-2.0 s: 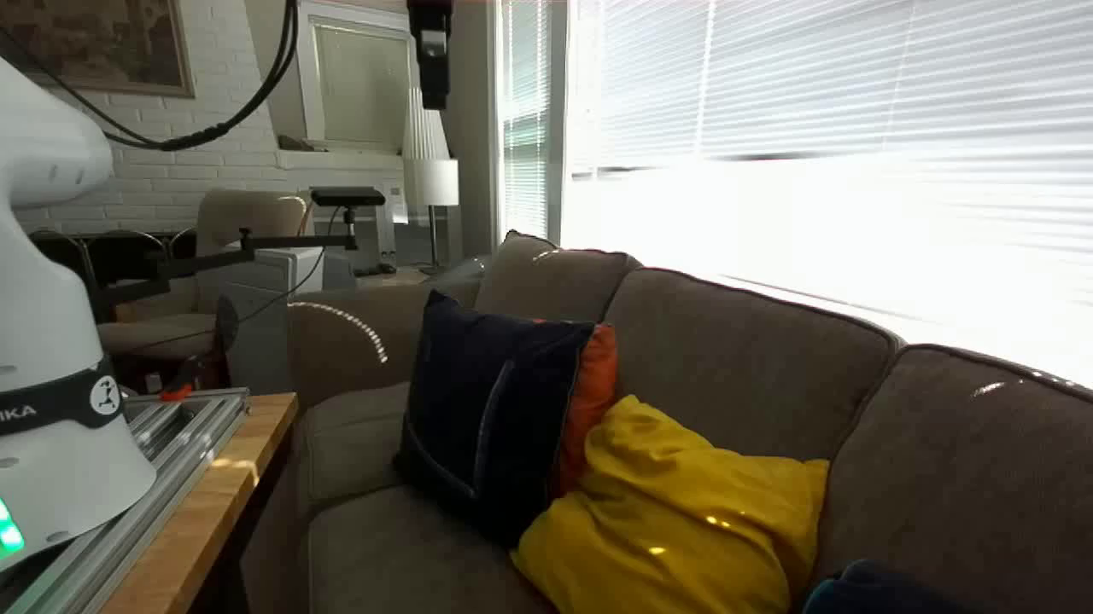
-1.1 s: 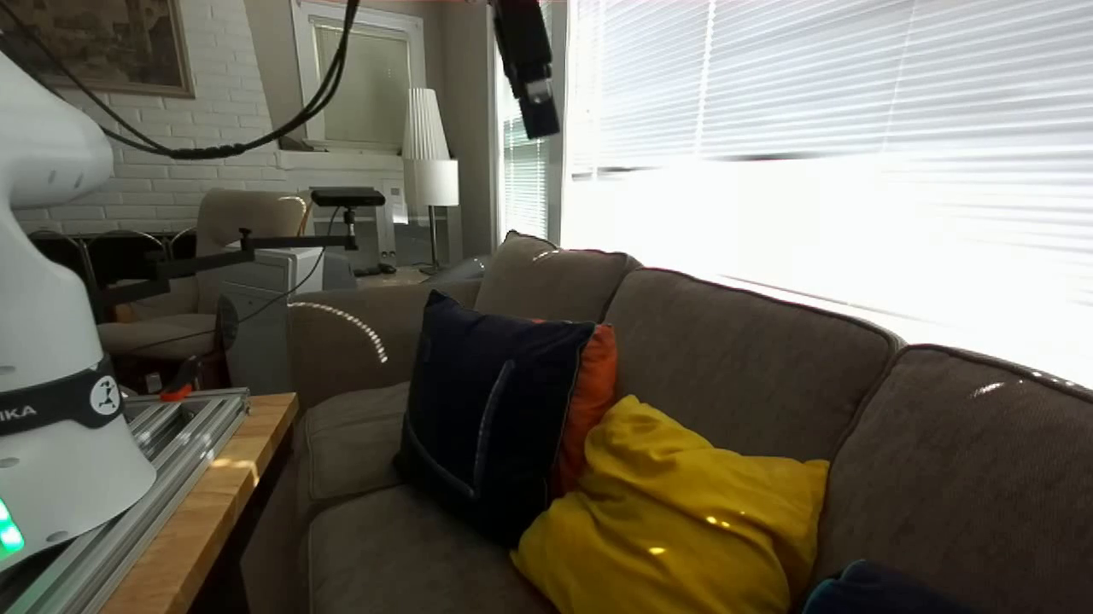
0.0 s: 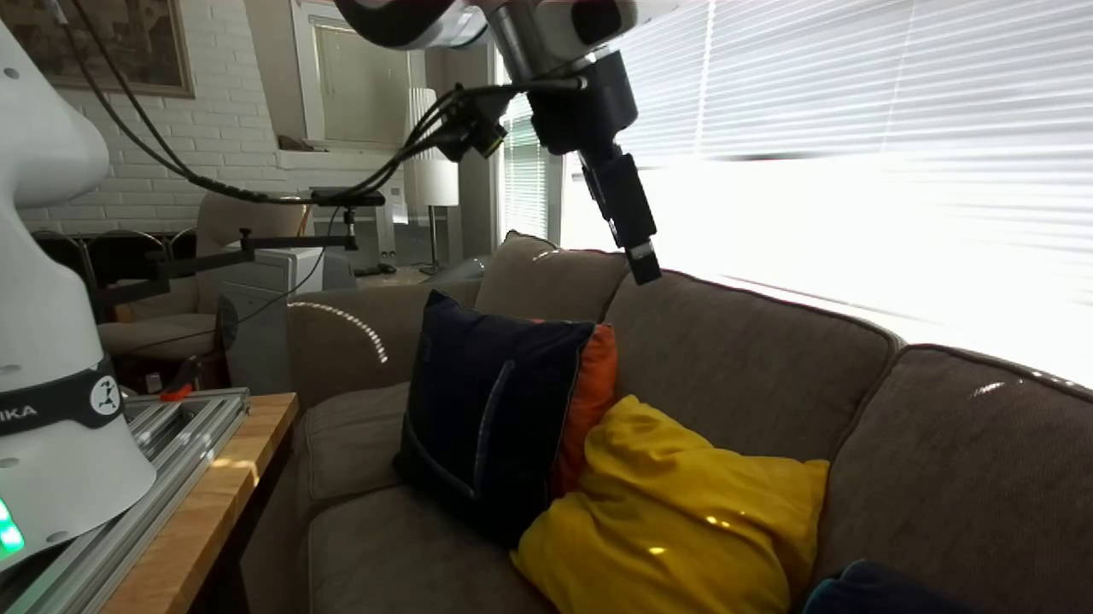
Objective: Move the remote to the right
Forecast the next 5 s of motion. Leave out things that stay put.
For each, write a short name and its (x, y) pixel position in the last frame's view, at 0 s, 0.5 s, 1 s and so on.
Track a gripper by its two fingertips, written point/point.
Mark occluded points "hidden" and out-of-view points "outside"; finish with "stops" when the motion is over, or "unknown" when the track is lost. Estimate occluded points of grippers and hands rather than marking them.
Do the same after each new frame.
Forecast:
gripper: (650, 279)/(629, 247) (640, 354)/(601, 319) (641, 531)/(570, 471) outside outside outside outside outside outside outside outside

